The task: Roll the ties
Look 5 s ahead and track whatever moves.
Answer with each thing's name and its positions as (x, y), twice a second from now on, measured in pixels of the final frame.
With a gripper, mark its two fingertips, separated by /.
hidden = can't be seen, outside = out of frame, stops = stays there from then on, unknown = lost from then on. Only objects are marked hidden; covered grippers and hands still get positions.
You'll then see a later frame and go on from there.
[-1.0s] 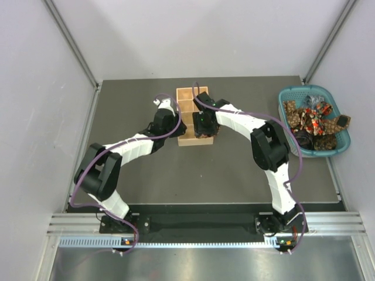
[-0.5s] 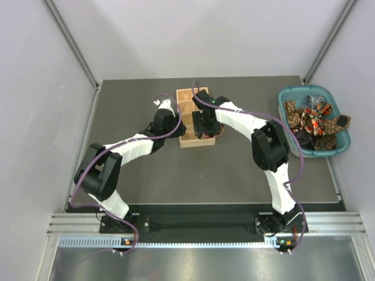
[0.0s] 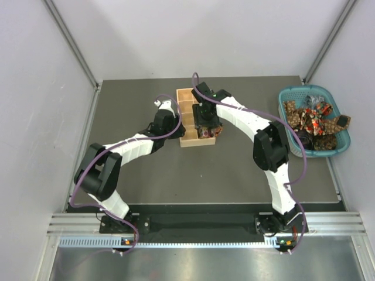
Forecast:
robot's right gripper: (199, 130)/(209, 128) (201, 134)/(209, 133) (200, 134)/(207, 133) (197, 125)/(210, 123) (208, 123)/(227, 122) (200, 124)/(217, 123) (197, 128)/(209, 127) (198, 128)/(204, 127) (202, 127)/(204, 126) (195, 130)/(213, 125) (201, 129)/(206, 127)

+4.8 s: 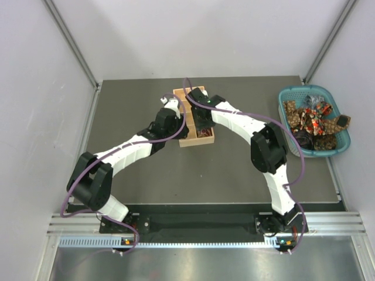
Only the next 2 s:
robot's left gripper: (181, 130)/(188, 130) (176, 129)/(184, 128) (164, 132)/(180, 131) (155, 145)/(172, 145) (149, 157)/(167, 156)
robot's right gripper: (201, 129)/(207, 127) (200, 129)/(208, 127) (195, 124)/(214, 119) (220, 137)/(240, 132) (230, 145)/(251, 142)

